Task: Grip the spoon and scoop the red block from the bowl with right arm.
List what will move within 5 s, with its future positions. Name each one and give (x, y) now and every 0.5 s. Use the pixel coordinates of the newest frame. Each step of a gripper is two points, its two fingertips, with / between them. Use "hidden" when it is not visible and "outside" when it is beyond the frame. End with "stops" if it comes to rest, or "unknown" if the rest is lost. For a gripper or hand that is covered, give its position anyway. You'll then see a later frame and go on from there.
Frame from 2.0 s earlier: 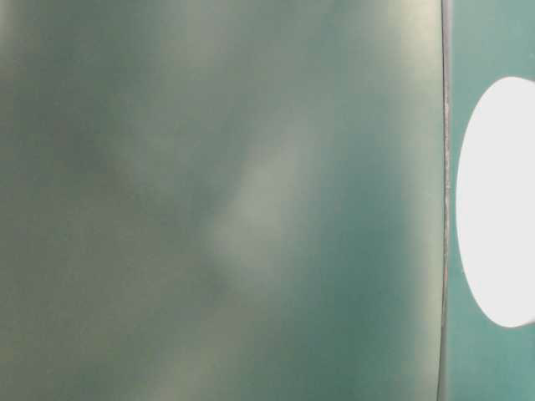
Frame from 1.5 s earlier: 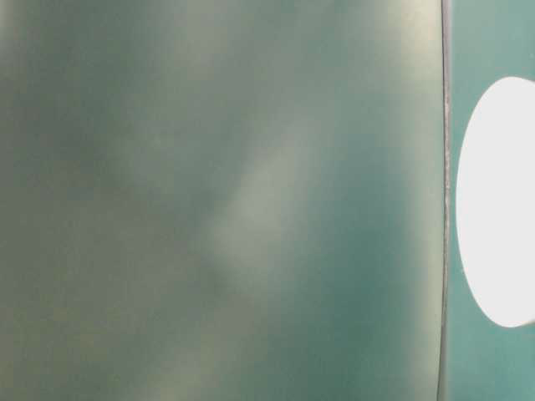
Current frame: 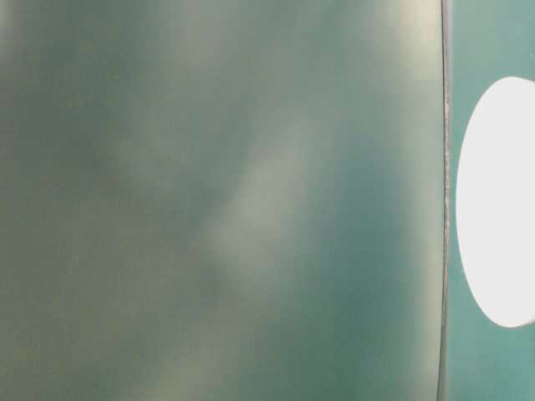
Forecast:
red plastic spoon: hidden hidden hidden hidden hidden (522, 17) (415, 41) (366, 96) (419, 123) (452, 112) (461, 105)
black robot gripper: outside outside outside outside outside outside outside (325, 65)/(334, 61) (380, 91)/(386, 88) (415, 92)/(415, 95) (422, 90)/(424, 93)

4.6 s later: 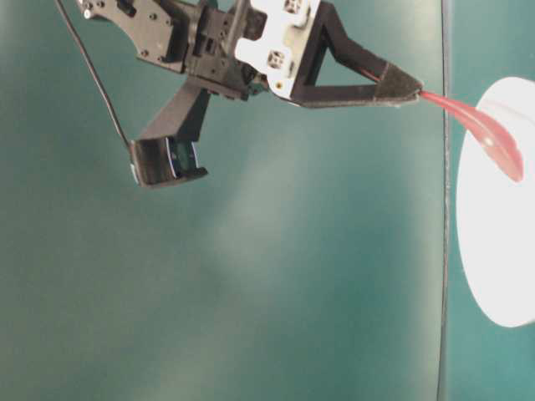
red plastic spoon: (456, 109) (461, 104) (481, 104) (501, 105) (502, 136) (495, 171) (488, 207) (473, 218) (471, 214) (463, 196) (462, 171)
small red-orange block: hidden hidden hidden hidden hidden hidden (531, 287) (518, 292) (517, 287) (500, 270) (486, 243)
black robot gripper: (420, 91)/(419, 95) (423, 89)/(425, 92) (444, 91)/(446, 94) (466, 93)/(467, 97) (468, 121)/(468, 125) (462, 155)/(462, 159) (456, 189)/(455, 193) (441, 201)/(441, 205) (439, 196)/(439, 200) (430, 175)/(430, 179) (434, 143)/(433, 146)

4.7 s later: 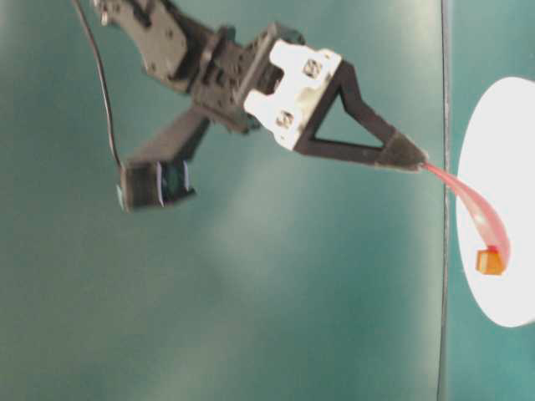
red plastic spoon: (458, 186) (465, 161) (470, 146) (462, 147) (389, 155) (334, 155) (310, 153) (296, 151) (298, 150) stops
small red-orange block: (490, 261) (483, 230) (477, 210) (467, 211) (389, 218) (333, 219) (309, 216) (295, 214) (297, 212) (302, 210) (302, 210)
black robot gripper: (425, 163)/(425, 166) (440, 129)/(438, 132) (451, 109)/(447, 111) (443, 110)/(441, 112) (365, 118)/(373, 114) (307, 117)/(317, 113) (284, 115)/(295, 111) (270, 114)/(281, 110) (271, 112)/(282, 108) stops

